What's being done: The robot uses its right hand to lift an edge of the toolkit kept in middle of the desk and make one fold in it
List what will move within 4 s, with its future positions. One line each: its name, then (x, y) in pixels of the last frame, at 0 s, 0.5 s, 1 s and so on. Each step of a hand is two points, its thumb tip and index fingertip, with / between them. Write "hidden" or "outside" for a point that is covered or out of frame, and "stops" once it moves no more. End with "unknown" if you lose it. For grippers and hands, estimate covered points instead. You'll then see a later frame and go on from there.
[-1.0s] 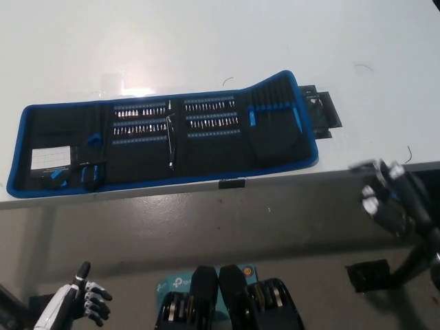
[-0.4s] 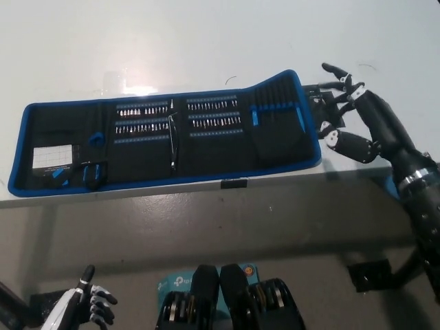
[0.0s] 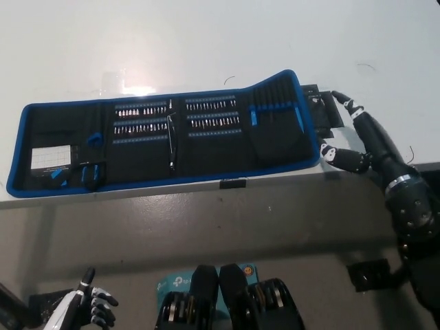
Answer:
black toolkit case with blue trim: (166, 140) (166, 140) (164, 140) (150, 140) (140, 140) (129, 142) (104, 145) (97, 151) (101, 152)
left robot hand: (92, 269)/(118, 304) (93, 270)/(119, 305) (96, 269)/(121, 306) (96, 267)/(122, 305) (95, 263)/(120, 300) (95, 264)/(122, 299) (102, 265)/(126, 304) (107, 262)/(129, 301) (107, 263)/(132, 299)
right robot hand: (318, 138)/(333, 93) (302, 145)/(316, 113) (296, 136)/(307, 108) (268, 134)/(283, 107) (274, 123)/(261, 115) (258, 128)/(251, 124) (170, 140)/(162, 140) (151, 172)/(142, 169) (157, 172)/(149, 173)

